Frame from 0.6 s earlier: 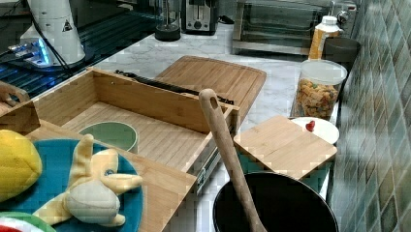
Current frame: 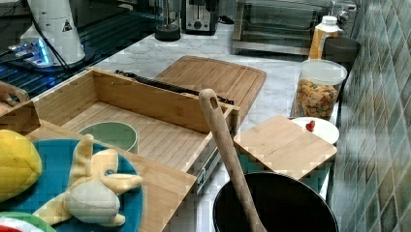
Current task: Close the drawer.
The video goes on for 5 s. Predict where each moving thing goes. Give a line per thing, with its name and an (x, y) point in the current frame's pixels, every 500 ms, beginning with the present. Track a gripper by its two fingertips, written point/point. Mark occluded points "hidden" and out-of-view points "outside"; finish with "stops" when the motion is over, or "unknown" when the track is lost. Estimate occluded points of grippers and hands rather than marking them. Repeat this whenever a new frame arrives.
wooden drawer with black handle: (131, 126) (131, 126) (131, 126) (131, 126) (131, 126) (130, 127) (123, 134) (116, 141) (103, 156) (81, 184) (77, 190)
black robot gripper: outside outside outside (204, 78)/(207, 80) (198, 87)/(202, 88) (191, 96)/(195, 98) (184, 102)/(188, 104) (178, 108)/(182, 110) (164, 122)/(169, 124) (140, 147)/(145, 149) (135, 152)/(141, 154)

